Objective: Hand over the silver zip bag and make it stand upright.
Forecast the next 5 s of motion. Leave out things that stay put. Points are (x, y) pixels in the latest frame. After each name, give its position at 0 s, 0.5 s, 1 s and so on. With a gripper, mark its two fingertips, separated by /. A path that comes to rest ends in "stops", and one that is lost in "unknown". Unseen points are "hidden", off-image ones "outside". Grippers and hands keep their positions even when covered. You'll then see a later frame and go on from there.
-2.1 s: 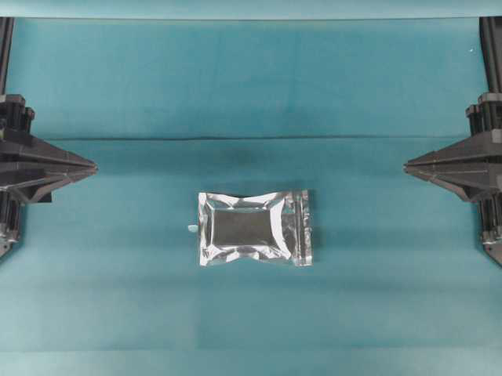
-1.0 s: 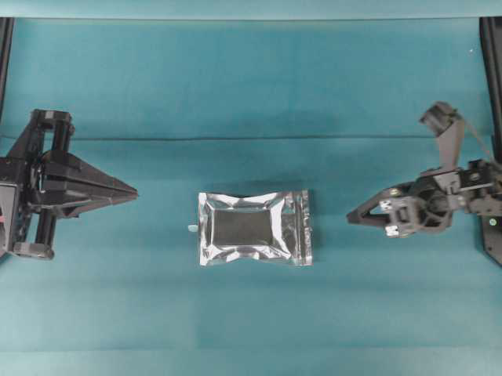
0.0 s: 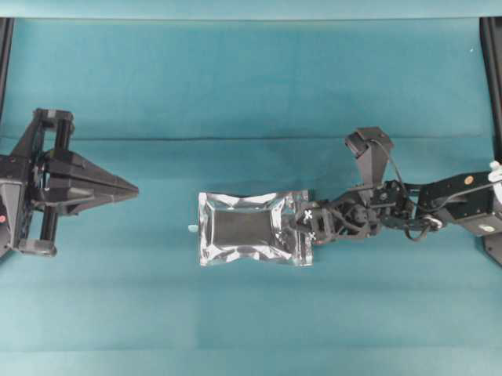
silver zip bag: (255, 228) (252, 228) (248, 227) (263, 223) (278, 222) (276, 217) (270, 208) (262, 201) (260, 206) (258, 207) (256, 209)
robot's left gripper: (140, 188)/(140, 189) (141, 182)/(141, 183) (141, 178)/(141, 178) (141, 175)/(141, 175) (140, 176)/(140, 177) (137, 177)/(137, 177) (135, 178)/(135, 179) (130, 185)/(130, 186) (130, 186)/(130, 186) (146, 167)/(147, 209) (190, 174)/(194, 220)
robot's right gripper: (286, 221)/(316, 214) (269, 219)/(298, 212) (286, 212)/(288, 212) (287, 205)/(287, 205) (281, 199)/(282, 199) (273, 205)/(273, 205) (260, 193)/(260, 193) (251, 185)/(251, 184) (248, 193)/(248, 193) (247, 199)/(247, 199) (246, 199)/(246, 199)

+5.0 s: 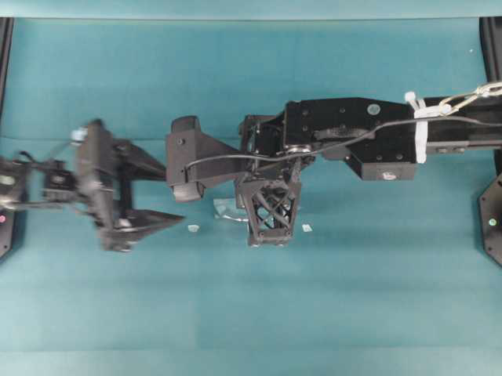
robot's left gripper: (188, 174)/(193, 220) (226, 179)/(231, 223) (258, 181)/(265, 223) (262, 193)/(265, 214) (261, 199)/(264, 217) (259, 201)/(262, 218) (259, 204)/(261, 220) stops
robot's right gripper: (245, 199)/(245, 199) (245, 200)/(245, 200) (244, 200)/(244, 200) (244, 198)/(244, 198) (239, 196)/(239, 196) (243, 205)/(243, 188) (254, 223)/(257, 169) (286, 215)/(290, 160) (303, 215)/(305, 158) (330, 215)/(331, 158) (328, 214)/(329, 158)

